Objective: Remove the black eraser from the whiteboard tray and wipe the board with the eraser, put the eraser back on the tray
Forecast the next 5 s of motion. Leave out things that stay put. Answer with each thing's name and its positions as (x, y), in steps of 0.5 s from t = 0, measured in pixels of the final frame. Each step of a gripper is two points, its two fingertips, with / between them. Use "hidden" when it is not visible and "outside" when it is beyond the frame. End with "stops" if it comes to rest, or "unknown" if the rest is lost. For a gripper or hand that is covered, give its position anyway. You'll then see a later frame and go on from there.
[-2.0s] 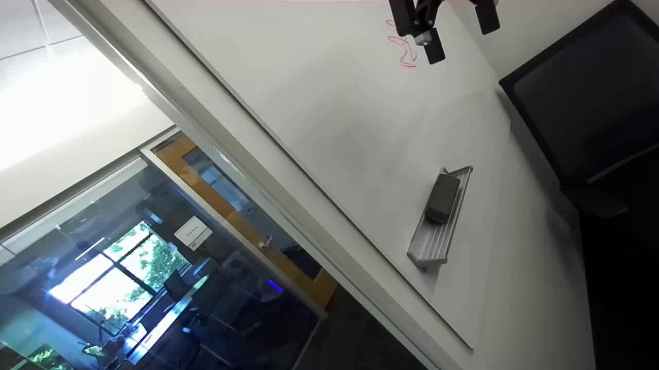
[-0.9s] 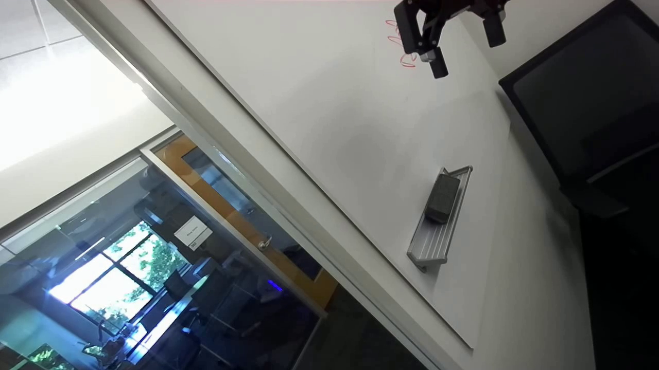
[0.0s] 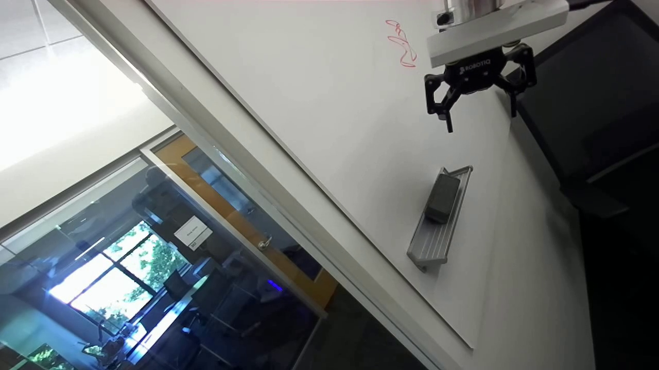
gripper: (507, 115)/(451, 129) (488, 117)/(436, 123) (488, 119)/(436, 123) (481, 145)/(433, 138) (478, 149)/(431, 143) (494, 157)/(445, 153) (500, 167)/(452, 161) (499, 169)/(451, 162) (476, 156)/(433, 147) (473, 162)/(430, 153) (466, 162)/(424, 154)

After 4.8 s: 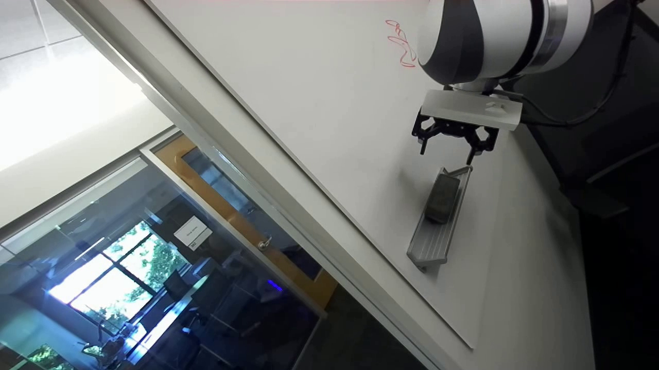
black eraser: (442, 198) (442, 198) (442, 198) (442, 198) (442, 198) (442, 198) (438, 196) (428, 171) (419, 129) (415, 82) (402, 67)
gripper: (466, 161)/(425, 152) (468, 171)/(426, 163) (468, 176)/(427, 168) (465, 182)/(426, 172) (465, 189)/(427, 180) (455, 197)/(432, 191) (453, 198)/(431, 193) (440, 173)/(419, 167) (435, 127)/(415, 119) (433, 77)/(417, 64) (415, 66)/(398, 54)

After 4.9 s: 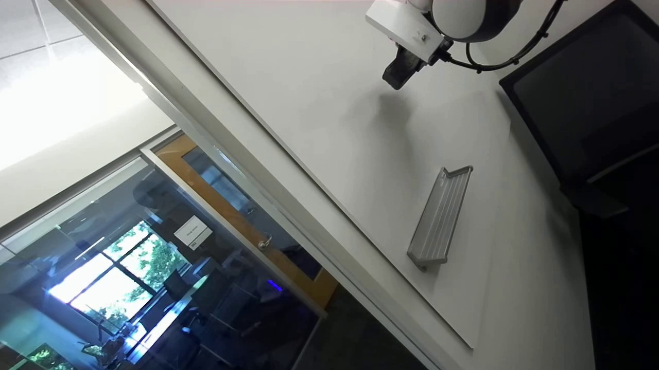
black eraser: (402, 69) (402, 56) (390, 48) (378, 40) (384, 34) (389, 29) (392, 23) (390, 20) (393, 29) (403, 51) (408, 62)
gripper: (417, 66)/(400, 54) (416, 56)/(399, 44) (400, 37)/(386, 24) (383, 45)/(371, 33) (382, 42)/(370, 29) (398, 35)/(387, 21) (400, 28)/(392, 14) (393, 30)/(387, 15) (395, 36)/(389, 21) (407, 60)/(399, 46) (417, 81)/(409, 69)

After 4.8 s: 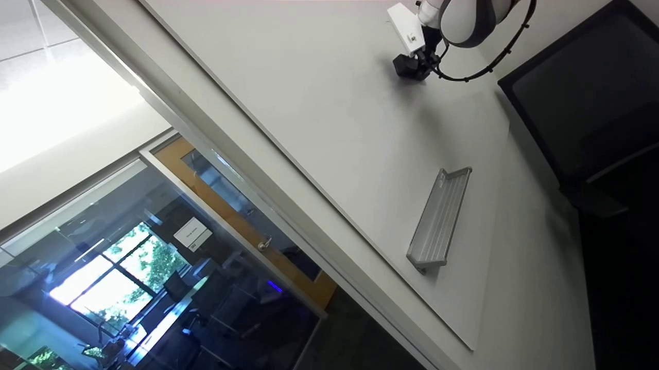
black eraser: (410, 68) (404, 52) (398, 36) (395, 25) (398, 22) (401, 29) (405, 43) (409, 62) (409, 81) (408, 93) (410, 97)
gripper: (414, 76)/(406, 63) (418, 79)/(410, 67) (407, 53)/(401, 39) (394, 26)/(389, 10) (399, 22)/(393, 7) (404, 33)/(399, 19) (408, 50)/(403, 36) (411, 70)/(405, 56) (416, 88)/(406, 77) (416, 96)/(400, 91) (420, 100)/(401, 98)

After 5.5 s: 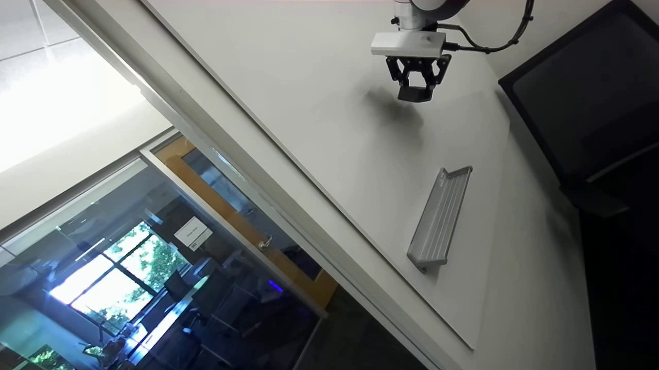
black eraser: (415, 95) (416, 107) (426, 131) (434, 151) (435, 160) (437, 169) (440, 180) (444, 192) (436, 192) (433, 194) (443, 203)
gripper: (424, 96)/(405, 94) (426, 107)/(405, 107) (435, 125)/(411, 128) (450, 158)/(423, 157) (455, 164)/(428, 163) (455, 166)/(429, 167) (447, 180)/(422, 181) (453, 190)/(429, 190) (447, 192)/(424, 191) (438, 186)/(416, 184) (451, 188)/(413, 186)

